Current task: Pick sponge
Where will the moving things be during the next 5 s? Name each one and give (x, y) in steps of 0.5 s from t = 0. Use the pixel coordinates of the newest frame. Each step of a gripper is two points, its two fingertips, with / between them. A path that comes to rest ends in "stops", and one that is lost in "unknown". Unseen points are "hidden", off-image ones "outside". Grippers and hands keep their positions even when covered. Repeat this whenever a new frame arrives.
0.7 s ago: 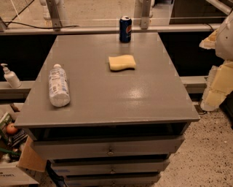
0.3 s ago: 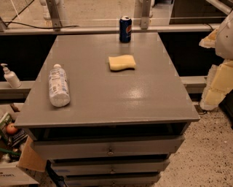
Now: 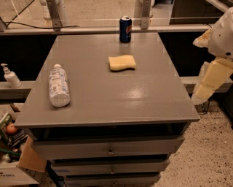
robot gripper: (197, 103)/(194, 98) (181, 89)/(180, 84) (170, 83)/(169, 77) (162, 80)/(161, 74) (153, 77)/(153, 71) (143, 75)/(143, 68) (133, 74)/(134, 66) (124, 72)/(125, 62) (120, 71)/(121, 59) (117, 69)/(118, 58) (116, 66)/(117, 56)

